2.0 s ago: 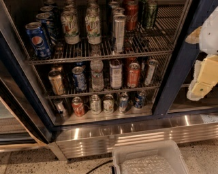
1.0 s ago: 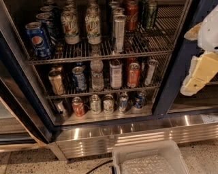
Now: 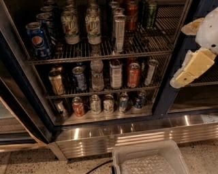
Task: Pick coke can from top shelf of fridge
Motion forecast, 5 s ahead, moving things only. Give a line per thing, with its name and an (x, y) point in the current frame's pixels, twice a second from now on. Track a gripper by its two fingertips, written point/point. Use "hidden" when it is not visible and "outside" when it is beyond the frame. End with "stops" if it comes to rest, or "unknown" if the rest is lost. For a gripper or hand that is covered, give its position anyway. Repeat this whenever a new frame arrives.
robot gripper: (172, 85)/(182, 30) (159, 87)/(174, 38) (151, 87)/(172, 43) (145, 84)/(171, 45) (140, 82)/(170, 47) (137, 74)/(172, 42) (133, 66)/(174, 38) (135, 58)/(176, 34) (129, 50)/(172, 29) (129, 49)/(172, 29) (131, 46)/(166, 30)

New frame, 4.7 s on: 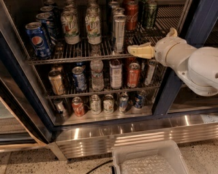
robot gripper: (128, 49)/(172, 29) (133, 45)/(163, 31) (133, 43)/(160, 30) (132, 40)/(160, 27) (133, 32)/(158, 20) (134, 27)/(157, 16) (135, 26)/(155, 16) (132, 27)/(152, 16) (128, 26)/(146, 16) (127, 24)/(142, 14) (126, 21)/(140, 12)

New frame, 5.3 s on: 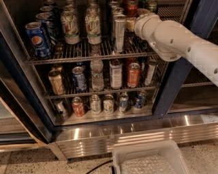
robot gripper: (125, 19)/(138, 11) (126, 19)/(138, 11) (127, 19)/(137, 11) (127, 19)/(136, 12) (128, 18)/(133, 13) (129, 18)/(131, 14) (128, 17)/(130, 14) (128, 17)/(129, 14) (127, 17)/(129, 14) (127, 17)/(130, 13) (128, 17)/(133, 13)

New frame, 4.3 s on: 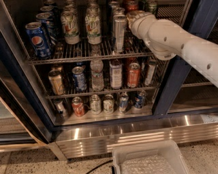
robot gripper: (127, 17)/(129, 14) (127, 17)/(132, 13) (128, 17)/(134, 13) (128, 17)/(137, 12) (126, 18)/(142, 11) (125, 19)/(145, 10) (125, 19)/(144, 10) (124, 16)/(141, 6) (124, 14)/(141, 5) stops

